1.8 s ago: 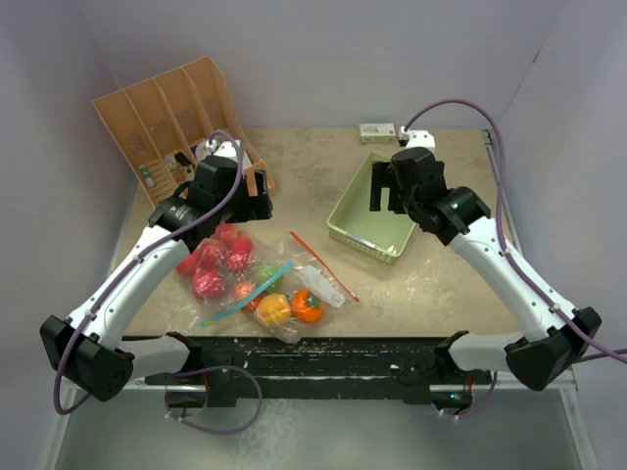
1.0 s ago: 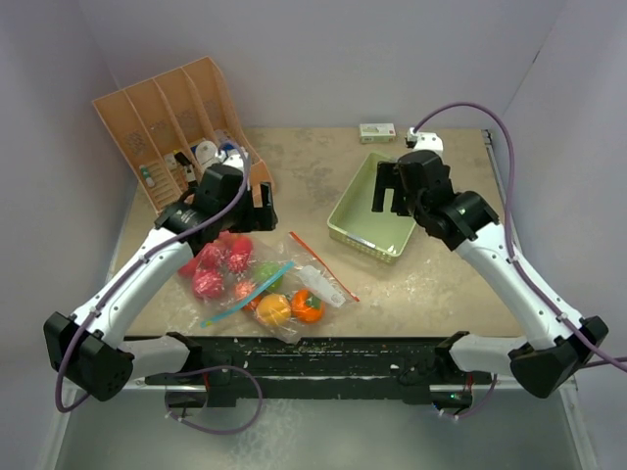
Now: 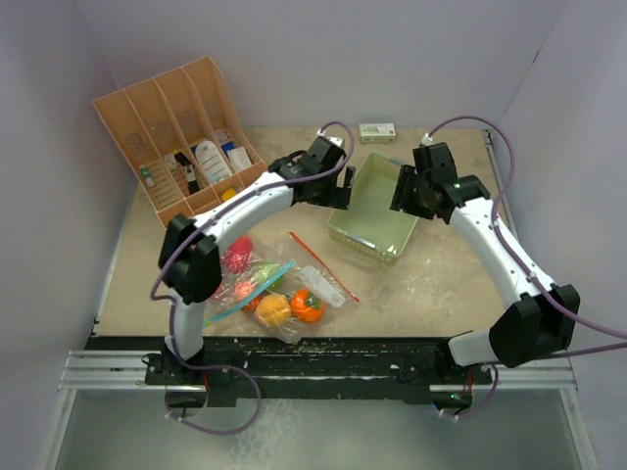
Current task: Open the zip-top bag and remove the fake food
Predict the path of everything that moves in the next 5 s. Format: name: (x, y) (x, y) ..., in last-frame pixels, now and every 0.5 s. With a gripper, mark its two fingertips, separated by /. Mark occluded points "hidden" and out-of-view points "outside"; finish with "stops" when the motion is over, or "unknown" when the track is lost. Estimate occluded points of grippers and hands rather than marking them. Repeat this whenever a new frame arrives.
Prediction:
light green plastic basket: (379, 207) (381, 208) (392, 209) (394, 209) (394, 210) (412, 205) (445, 208) (468, 211) stops
robot's left gripper: (313, 199)/(345, 205) (339, 212)/(351, 214) (341, 219)/(368, 224) (271, 203)/(301, 199) (255, 217)/(286, 214) (250, 223)/(281, 220) (252, 223)/(283, 220) (252, 224)/(286, 220) (246, 245)/(281, 242) (246, 255)/(280, 250) (258, 259)/(292, 258)
robot's right gripper: (393, 206)/(412, 211) (405, 205)/(419, 208) (405, 201)/(416, 204) (368, 189)/(393, 193) (347, 201)/(360, 202) (374, 209)/(374, 209) (429, 208)/(429, 208) (421, 207)/(443, 207) (335, 206)/(355, 200) (308, 259)/(326, 251) (313, 266)/(317, 264)

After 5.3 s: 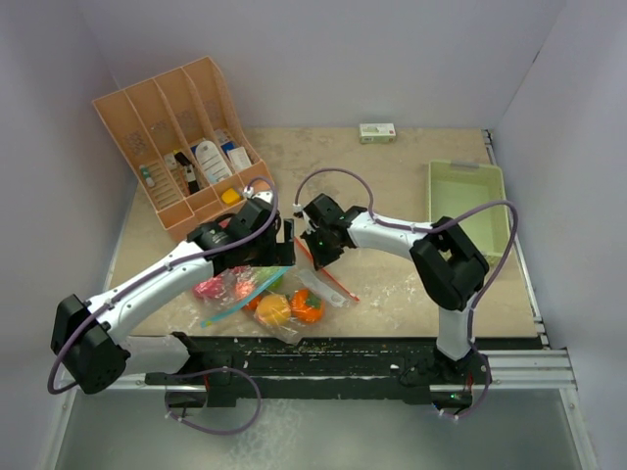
blue-zip bag of red apples: (226, 271) (227, 271) (231, 271) (240, 263) (265, 224) (272, 223) (280, 223) (281, 219) (299, 194) (324, 182) (325, 184)
red-zip bag of orange and green produce: (294, 290) (294, 290) (295, 287) (299, 272) (323, 227) (330, 222) (337, 218) (340, 215) (344, 218) (359, 226) (364, 229)
robot's left gripper: (260, 259)/(295, 259) (260, 270)/(294, 272) (273, 275)/(275, 275) (272, 261)/(272, 261) (308, 207)/(308, 207) (287, 209)/(319, 210) (255, 234)/(289, 229) (246, 245)/(280, 240) (252, 240)/(287, 237) (291, 205)/(327, 212) (293, 196)/(312, 200)
robot's right gripper: (317, 267)/(317, 267) (333, 250)/(333, 250) (319, 254)/(340, 246) (307, 261)/(328, 253) (342, 205)/(368, 205) (342, 209)/(365, 208) (316, 211)/(337, 209) (319, 210)/(320, 210) (316, 169)/(316, 169) (322, 149)/(322, 149) (328, 144)/(328, 144)

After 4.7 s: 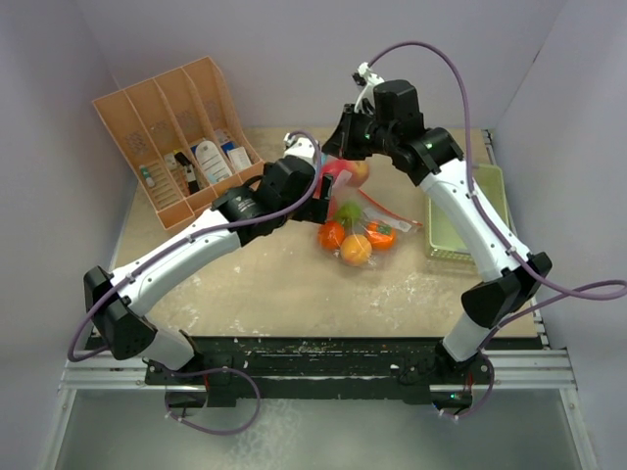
blue-zip bag of red apples: (333, 180) (319, 187) (306, 194) (307, 216) (307, 219) (305, 225) (301, 239) (296, 252) (298, 233) (302, 194) (300, 178)
robot's left gripper: (288, 197)/(325, 206) (302, 199)/(303, 199) (297, 198)/(297, 198) (308, 216)/(308, 216) (299, 214)/(299, 214) (299, 224)/(299, 224) (298, 228)/(298, 228) (298, 227)/(298, 227) (298, 215)/(300, 225) (264, 172)/(292, 184) (272, 155)/(286, 161)
robot's right gripper: (324, 148)/(324, 148) (331, 144)/(331, 144) (332, 144)/(367, 138) (325, 172)/(346, 156) (318, 190)/(331, 164) (311, 186)/(318, 153) (305, 190)/(305, 160) (302, 202)/(301, 196) (301, 186)/(301, 186) (316, 156)/(316, 156) (318, 140)/(318, 140)

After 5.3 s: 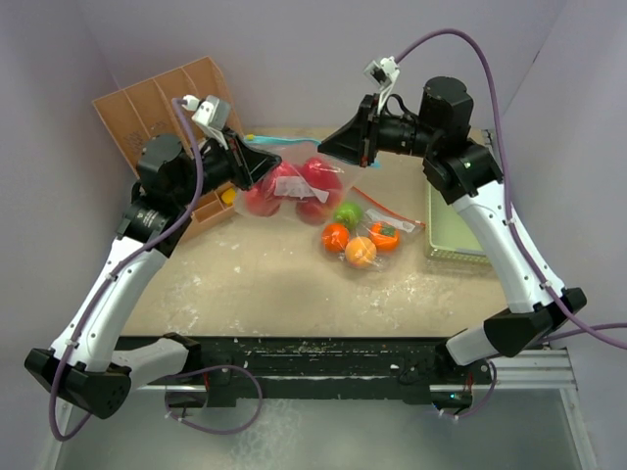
blue-zip bag of red apples: (297, 181) (302, 183) (304, 193) (316, 203) (331, 208) (330, 210) (326, 215) (322, 217) (321, 217) (320, 216) (302, 199)
robot's left gripper: (280, 156)/(280, 156) (288, 162)/(288, 162) (292, 170)/(292, 170) (278, 165)/(299, 179) (290, 170)/(300, 187) (300, 166)/(302, 179) (299, 171)/(299, 171) (301, 175)/(301, 175) (301, 176)/(301, 176) (301, 173)/(301, 173) (283, 151)/(283, 151)
robot's right gripper: (319, 145)/(319, 145) (319, 146)/(324, 136) (279, 163)/(284, 152) (286, 161)/(286, 161) (305, 163)/(305, 163) (307, 177)/(307, 177) (307, 177)/(307, 177) (304, 170)/(305, 161) (292, 165)/(293, 162) (292, 163)/(292, 162) (304, 157)/(304, 157)

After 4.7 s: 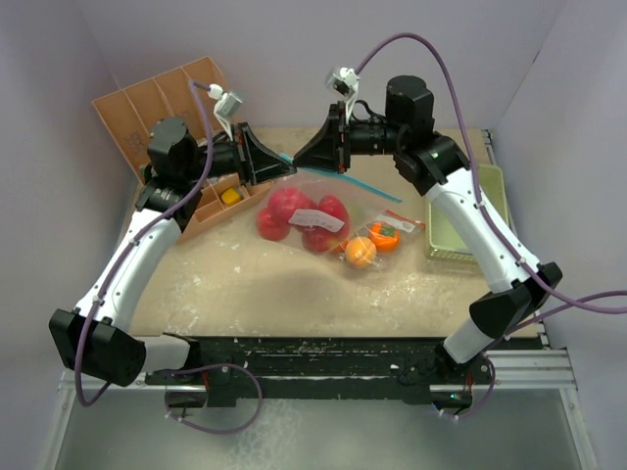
blue-zip bag of red apples: (313, 209) (292, 192) (271, 175) (265, 179) (268, 188) (272, 195) (273, 196) (273, 196) (273, 195) (283, 200) (302, 205)
robot's left gripper: (295, 165)/(295, 165) (260, 135)/(260, 135) (219, 107)/(219, 107) (241, 121)/(241, 121) (259, 135)/(259, 135) (261, 139)/(261, 139) (261, 139)/(261, 139) (261, 139)/(261, 139) (260, 136)/(260, 136) (260, 137)/(261, 138) (245, 153)/(260, 143)
robot's right gripper: (294, 160)/(294, 160) (320, 156)/(320, 155) (342, 158)/(342, 158) (339, 163)/(343, 156) (318, 169)/(323, 160) (312, 167)/(317, 159) (314, 166)/(319, 159) (312, 177)/(316, 170) (318, 185)/(321, 180) (310, 176)/(310, 176) (311, 172)/(311, 172)

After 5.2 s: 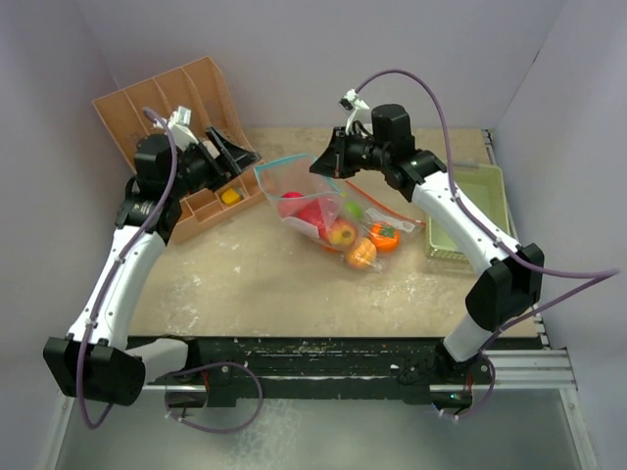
blue-zip bag of red apples: (308, 204) (308, 204) (296, 199) (283, 203) (284, 226) (285, 240) (287, 243) (289, 245) (292, 244) stops
robot's left gripper: (243, 168)/(260, 156) (261, 200)/(276, 187) (272, 191)/(272, 191) (242, 157)/(242, 157) (270, 215)/(270, 215) (283, 210)/(283, 210) (288, 200)/(288, 200) (246, 220)/(279, 209) (244, 270)/(271, 255) (262, 259)/(268, 256) (264, 230)/(264, 230)
robot's right gripper: (311, 168)/(311, 168) (310, 163)/(310, 163) (311, 166)/(311, 166) (278, 181)/(278, 181) (307, 214)/(322, 212) (313, 182)/(313, 182) (304, 232)/(305, 232) (303, 240)/(303, 240) (298, 243)/(299, 243) (298, 246)/(299, 246) (300, 253)/(313, 248)

